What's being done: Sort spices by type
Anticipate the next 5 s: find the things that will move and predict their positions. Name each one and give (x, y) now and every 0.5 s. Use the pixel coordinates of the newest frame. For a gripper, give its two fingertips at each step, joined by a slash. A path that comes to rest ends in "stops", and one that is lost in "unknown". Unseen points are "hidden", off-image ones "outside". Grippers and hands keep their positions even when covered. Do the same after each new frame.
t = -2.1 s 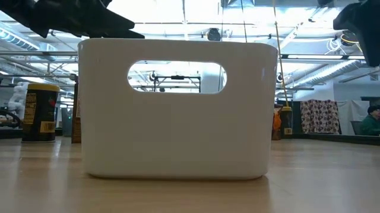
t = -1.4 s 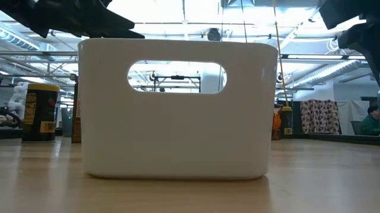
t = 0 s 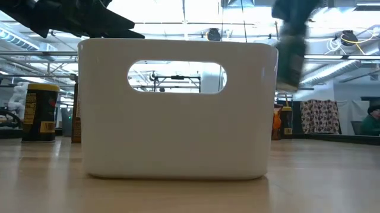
green-labeled spice jar: (290, 62) (221, 58) (201, 80) (195, 105) (197, 107) hidden hidden hidden hidden hidden hidden
robot's left gripper: (144, 37)/(133, 24) (144, 37)/(133, 24) (143, 43)/(134, 32) (144, 45)/(134, 36) (144, 46)/(135, 37) (144, 47)/(135, 38) (141, 58)/(141, 54) (140, 58)/(140, 54) (141, 58)/(140, 54) (141, 58)/(140, 54) (138, 60)/(134, 47)
robot's right gripper: (293, 34)/(287, 42) (222, 39)/(222, 44) (198, 73)/(198, 75) (198, 86)/(199, 87) (199, 87)/(203, 88) (198, 94)/(202, 95) (200, 96)/(205, 97) (200, 104)/(206, 105) (200, 105)/(208, 106) (197, 93)/(204, 95) (195, 55)/(198, 61)

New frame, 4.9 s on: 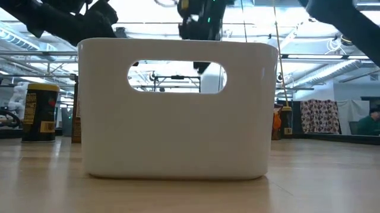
robot's left gripper: (139, 63)/(137, 54) (103, 24)/outside (12, 5)/outside outside outside outside outside outside outside outside (99, 18)/(76, 8)
robot's right gripper: (197, 67)/(201, 71) (186, 37)/(184, 45) outside/(180, 12) outside/(177, 10) (179, 1)/(177, 13) (179, 5)/(177, 15) (179, 8)/(177, 18) (179, 8)/(177, 18) (178, 7)/(177, 18) (180, 9)/(178, 19) (200, 21)/(197, 30)

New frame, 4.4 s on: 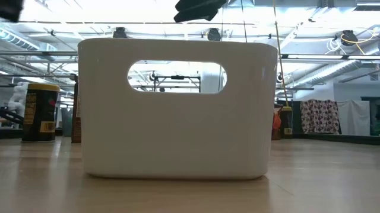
robot's left gripper: outside (72, 16)/(40, 3) (150, 60)/(145, 55) (164, 102)/(162, 99) (170, 99)/(165, 93) (164, 78)/(159, 73) (143, 56)/(141, 48) (140, 60)/(137, 48) (140, 63)/(135, 53) stops
robot's right gripper: (178, 7)/(177, 18) (196, 18)/(192, 27) (222, 48)/(221, 56) (238, 60)/(239, 69) (236, 58)/(236, 66) (235, 58)/(235, 65) (233, 55)/(232, 62) (212, 51)/(214, 60) (182, 74)/(186, 79) (167, 75)/(172, 81) (165, 83)/(171, 90)

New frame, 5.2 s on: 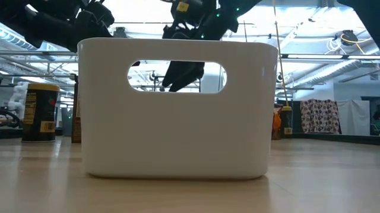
dark green spice bottle: hidden hidden hidden (169, 97) (175, 77) (180, 95) hidden hidden hidden hidden hidden
robot's right gripper: (164, 86)/(170, 93) (162, 100)/(169, 105) (163, 101)/(168, 104) (166, 69)/(169, 73) (174, 63)/(177, 65) (177, 80)/(179, 81) (180, 95)/(182, 95) (183, 104)/(184, 103) (183, 108)/(184, 108) (183, 108)/(185, 107) (184, 92)/(187, 91)

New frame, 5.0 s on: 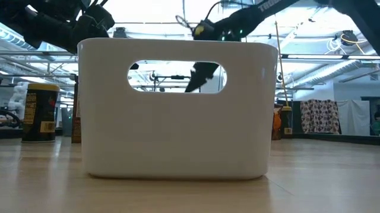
robot's left gripper: (139, 66)/(134, 58) (140, 63)/(135, 54) (137, 67)/(132, 46) (137, 26)/outside (140, 28)/(133, 6) (151, 53)/(145, 46) (141, 45)/(135, 35) stops
robot's right gripper: (184, 92)/(187, 91) (192, 56)/(195, 63) (224, 38)/(217, 52) (243, 32)/(229, 42) (239, 23)/(230, 32) outside/(284, 9) outside outside outside outside outside

